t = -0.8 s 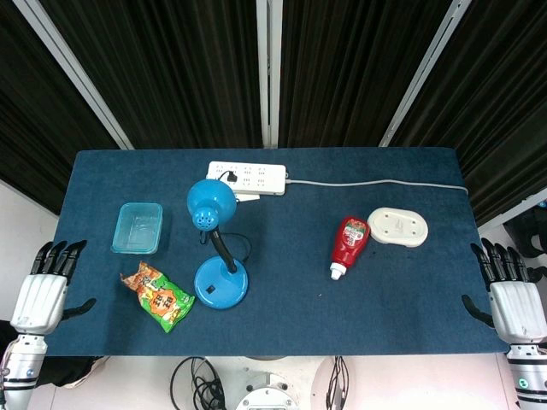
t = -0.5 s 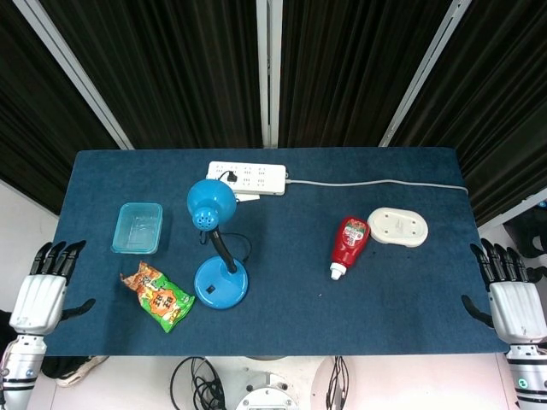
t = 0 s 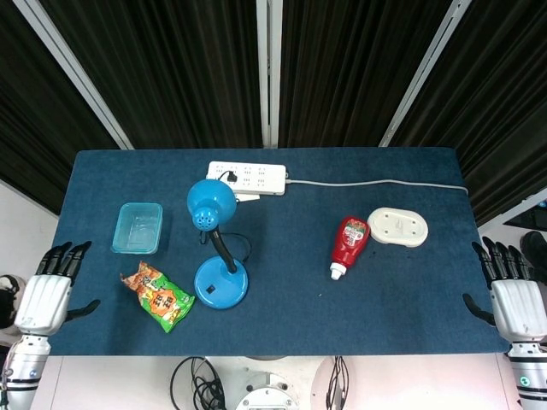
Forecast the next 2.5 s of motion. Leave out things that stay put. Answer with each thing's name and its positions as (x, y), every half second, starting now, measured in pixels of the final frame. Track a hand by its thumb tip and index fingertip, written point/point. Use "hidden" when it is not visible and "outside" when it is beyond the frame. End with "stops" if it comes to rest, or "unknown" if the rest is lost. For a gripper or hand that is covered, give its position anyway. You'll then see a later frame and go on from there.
left robot hand: (98, 302)/(90, 243) (148, 319)/(158, 273) (179, 325)/(202, 287) (188, 323)/(213, 289) stops
right robot hand: (465, 295)/(473, 243) (466, 298)/(475, 247) (469, 298)/(479, 247) (471, 299)/(482, 247) stops

